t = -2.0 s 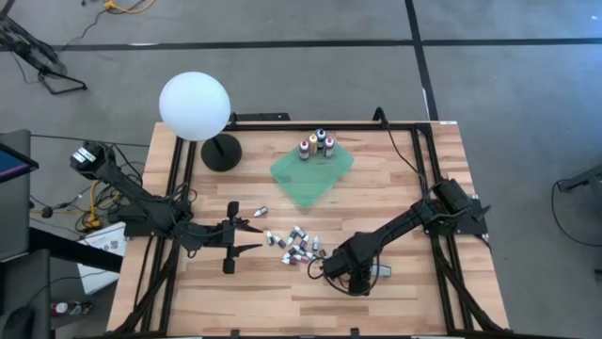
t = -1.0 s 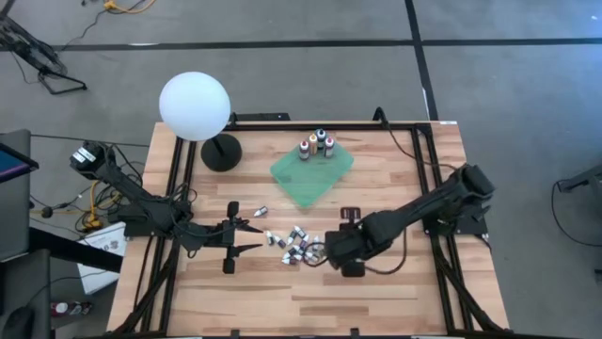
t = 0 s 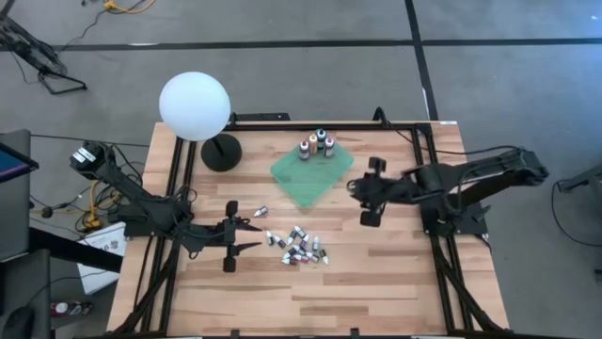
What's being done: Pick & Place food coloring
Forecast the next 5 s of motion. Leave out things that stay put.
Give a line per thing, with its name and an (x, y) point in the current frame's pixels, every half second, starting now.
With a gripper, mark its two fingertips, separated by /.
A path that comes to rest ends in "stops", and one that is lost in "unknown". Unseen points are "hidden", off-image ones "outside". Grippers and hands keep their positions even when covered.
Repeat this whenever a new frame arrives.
large green food coloring bottle: (353, 189) (345, 179) (336, 168) (328, 157) (324, 155) stops
robot's left gripper: (262, 232)/(262, 242) (262, 223)/(263, 233) (262, 218)/(264, 228) stops
robot's right gripper: (351, 194)/(352, 185) (352, 178)/(353, 170) (339, 165)/(340, 157) (323, 155)/(325, 148) (318, 151)/(321, 146) (315, 152)/(318, 146) stops

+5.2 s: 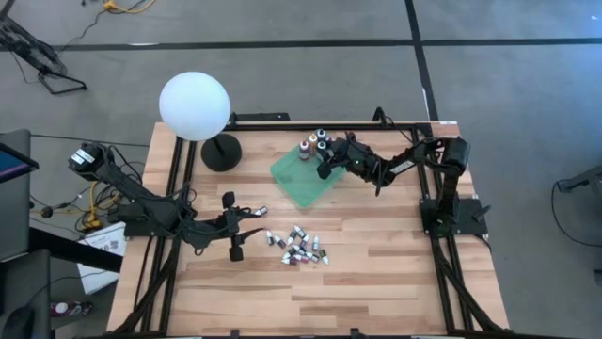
robot's left gripper: (262, 217)/(263, 227) (262, 217)/(263, 227) (262, 217)/(263, 227) (262, 218)/(263, 228) (262, 218)/(263, 228) (262, 220)/(263, 230) (261, 221)/(262, 231) (268, 231)/(268, 241) (266, 215)/(268, 223) (258, 208)/(261, 215) (258, 207)/(261, 214)
robot's right gripper: (316, 147)/(320, 142) (315, 148)/(320, 142) (315, 145)/(320, 139) (314, 140)/(320, 134) (317, 132)/(322, 125) (317, 173)/(318, 163) (322, 211)/(321, 201) (330, 244)/(327, 234) (330, 250)/(327, 241) stops

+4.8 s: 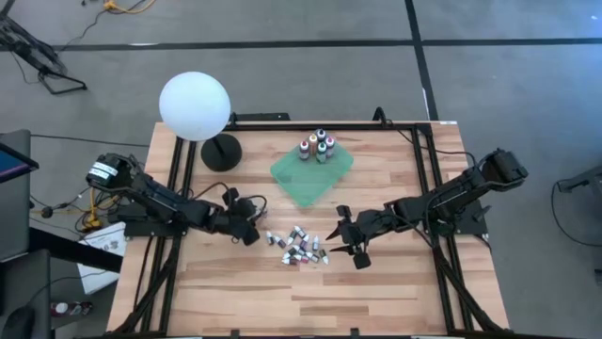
small dark bottle with white cap: (261, 212) (261, 212) (261, 212) (261, 212) (261, 212) hidden hidden hidden hidden (227, 237) (224, 237)
robot's left gripper: (257, 207)/(261, 215) (258, 206)/(261, 214) (261, 207)/(265, 215) (262, 213)/(263, 216) (262, 215)/(263, 218) (257, 225)/(258, 228) (243, 229)/(244, 232) (224, 234)/(225, 238) (222, 239)/(222, 242) (226, 237)/(226, 242) (231, 233)/(231, 240)

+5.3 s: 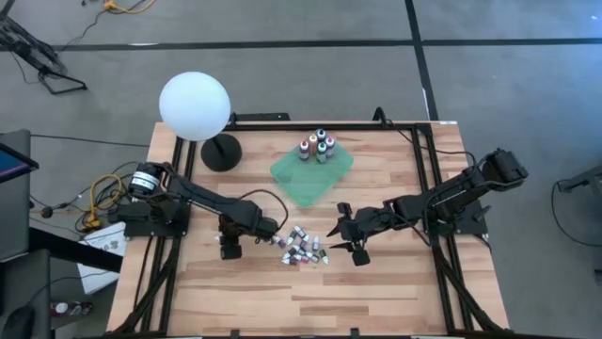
small dark bottle with white cap: (221, 237) hidden hidden hidden hidden hidden hidden hidden hidden hidden (311, 161)
robot's left gripper: (221, 229)/(221, 237) (222, 234)/(222, 241) (219, 237)/(219, 244) (224, 237)/(224, 240) (268, 232)/(268, 236) (309, 225)/(308, 229) (320, 216)/(320, 219) (302, 181)/(302, 184) (298, 177)/(298, 184) (295, 191)/(295, 199) (279, 217)/(279, 226)
robot's right gripper: (330, 247)/(327, 238) (330, 247)/(327, 238) (330, 247)/(327, 238) (330, 247)/(327, 238) (335, 245)/(333, 235) (349, 232)/(349, 223) (348, 233)/(347, 223) (348, 233)/(347, 223) (347, 233)/(346, 223) (340, 236)/(339, 226) (327, 250)/(326, 241)

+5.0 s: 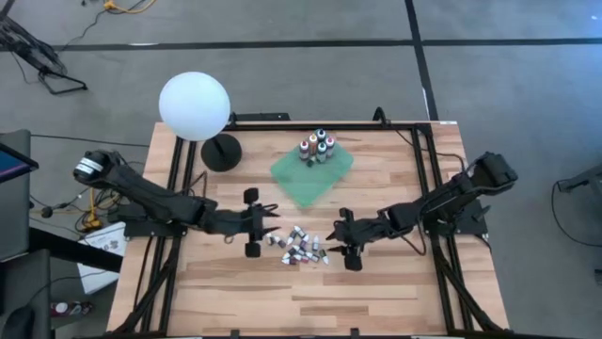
robot's right gripper: (327, 250)/(326, 241) (320, 251)/(322, 241) (321, 255)/(323, 246) (323, 258)/(324, 249) (326, 260)/(326, 250) (337, 253)/(337, 244) (335, 251)/(335, 242) (332, 249)/(332, 245) (324, 233)/(324, 229) (315, 191)/(315, 187) (320, 173)/(321, 169)

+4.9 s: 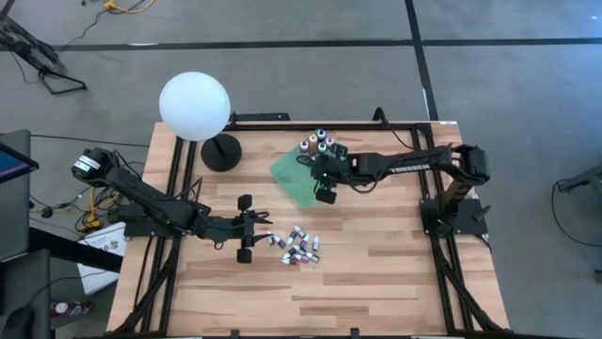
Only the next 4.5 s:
robot's left gripper: (273, 224)/(273, 233) (273, 224)/(273, 233) (269, 226)/(268, 235) (272, 232)/(270, 240) (275, 236)/(272, 244) (271, 233)/(269, 241) (271, 233)/(269, 241) (270, 235)/(269, 239) (270, 235)/(268, 239) (283, 223)/(282, 227)
robot's right gripper: (320, 174)/(321, 170) (320, 173)/(322, 166) (319, 186)/(320, 177) (334, 206)/(335, 197) (347, 223)/(346, 214) stops

